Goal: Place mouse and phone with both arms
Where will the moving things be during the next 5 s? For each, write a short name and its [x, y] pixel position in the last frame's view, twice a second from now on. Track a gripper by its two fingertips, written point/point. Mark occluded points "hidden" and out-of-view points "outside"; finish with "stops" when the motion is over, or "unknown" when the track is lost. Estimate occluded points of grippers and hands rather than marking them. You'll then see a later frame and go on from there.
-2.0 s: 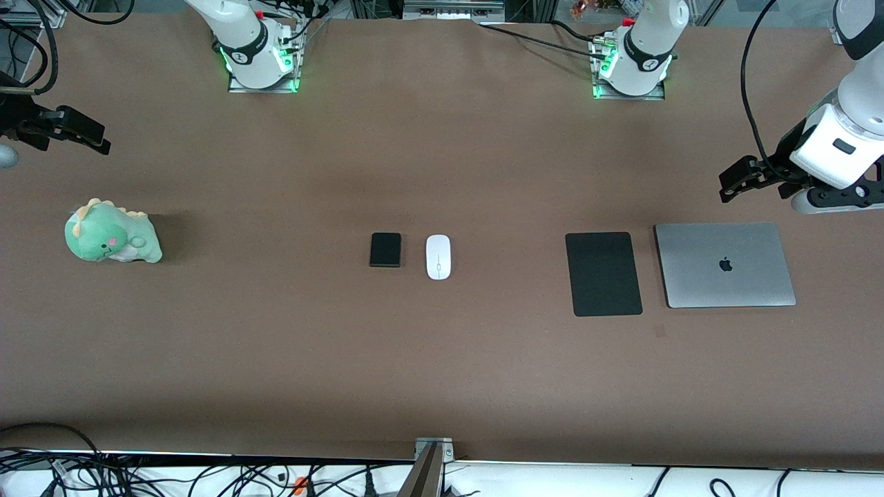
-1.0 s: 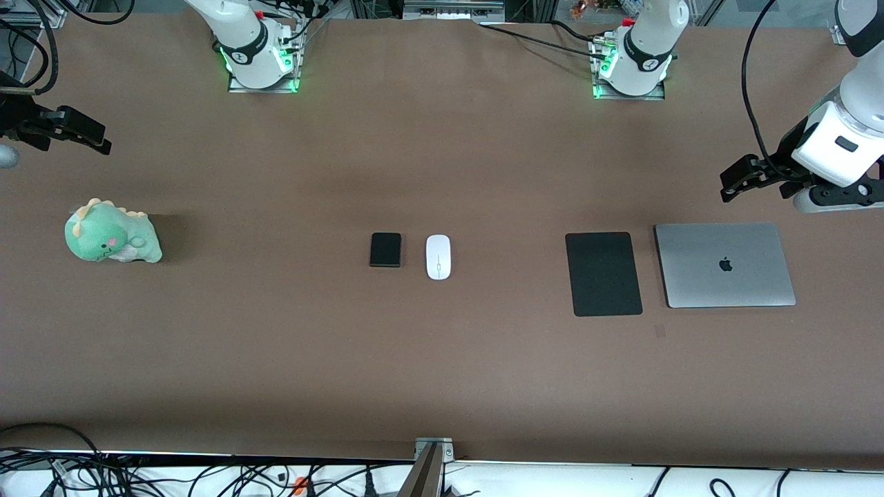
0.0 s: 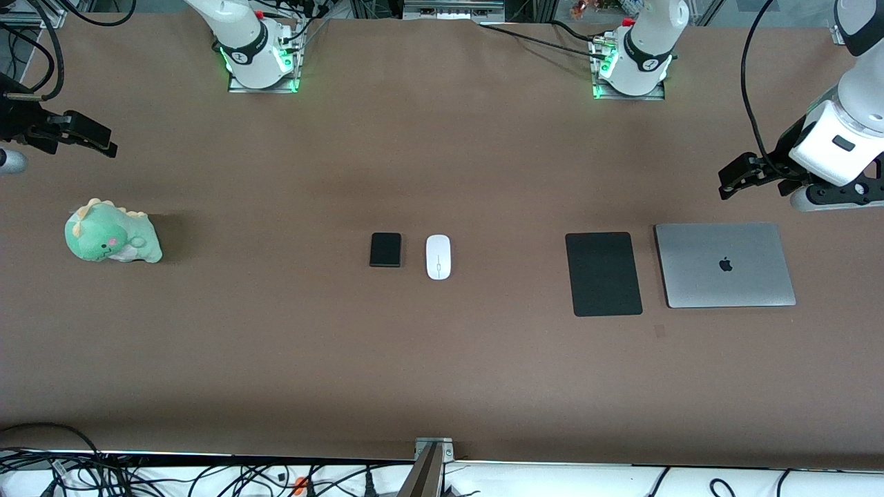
white computer mouse: [438, 257] [438, 257] [438, 257] [438, 257] [438, 257] [438, 257] [438, 257] [438, 257] [438, 257] [439, 257] [450, 271]
robot's left gripper: [723, 194]/[778, 190] [723, 194]/[777, 190] [721, 193]/[775, 190] [692, 197]/[744, 196] [622, 210]/[668, 214] [519, 230]/[560, 230] [451, 238]/[489, 234] [422, 240]/[457, 237] [421, 245]/[456, 242] [423, 247]/[454, 244] [429, 252]/[452, 251]
robot's right gripper: [59, 149]/[113, 153] [66, 145]/[120, 148] [68, 143]/[122, 146] [99, 164]/[150, 166] [132, 180]/[180, 184] stops

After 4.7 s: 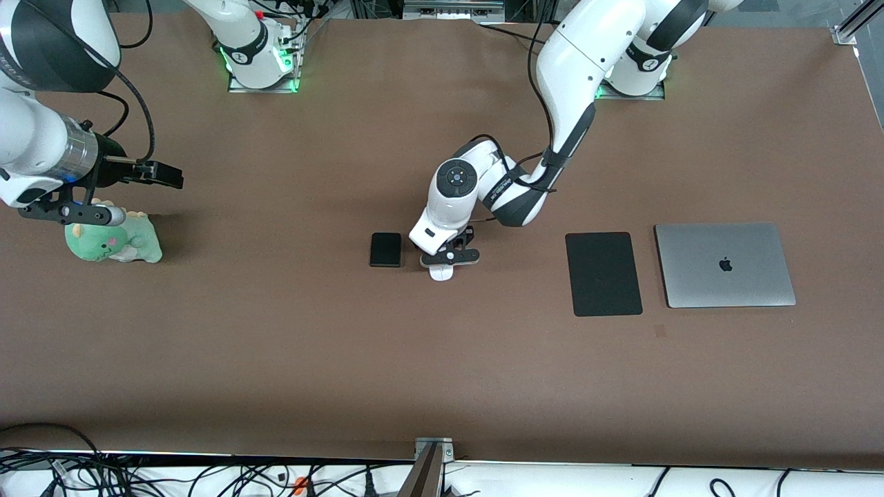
white computer mouse: [441, 258] [457, 281] [521, 297] [585, 295] [597, 275] [602, 272] stops
robot's left gripper: [427, 248]/[450, 246] [442, 268]/[465, 267] [502, 287]/[527, 288] [574, 281]/[598, 283] [585, 260]/[608, 261] [592, 261]/[622, 261] [611, 275]/[648, 275] [667, 232]/[715, 233] [722, 198]/[780, 196] [728, 187]/[788, 186] [723, 187]/[782, 186]
robot's right gripper: [130, 178]/[179, 183] [130, 178]/[179, 183] [132, 178]/[180, 184] [190, 199]/[234, 205] [283, 228]/[326, 232] [346, 251]/[383, 253] [366, 251]/[401, 249] stops

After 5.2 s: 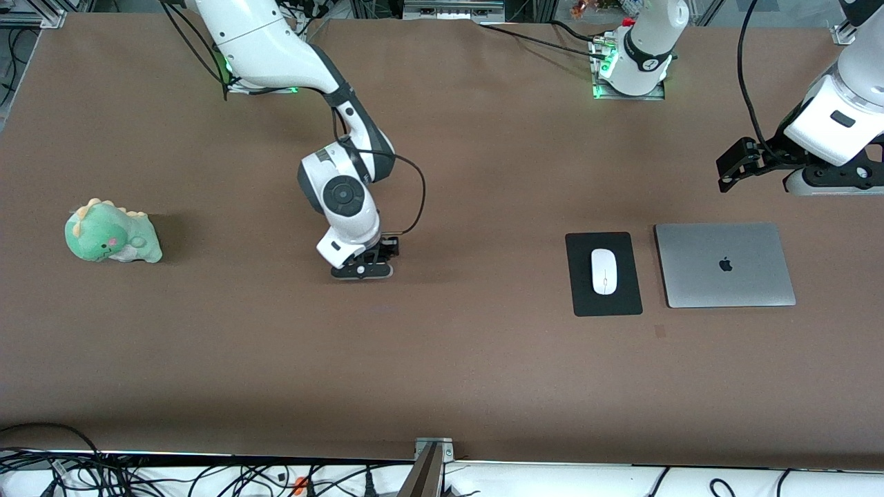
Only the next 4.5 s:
small black phone: [374, 257] [293, 265] [231, 258] [204, 244] stops
robot's right gripper: [356, 257]/[386, 256] [288, 273]/[320, 270] [196, 260]/[227, 257] [189, 244]/[219, 243] [186, 243]/[222, 241] [182, 243]/[219, 240] [157, 247]/[198, 245] [118, 220]/[164, 217] [92, 176]/[143, 174] [99, 154]/[151, 156]

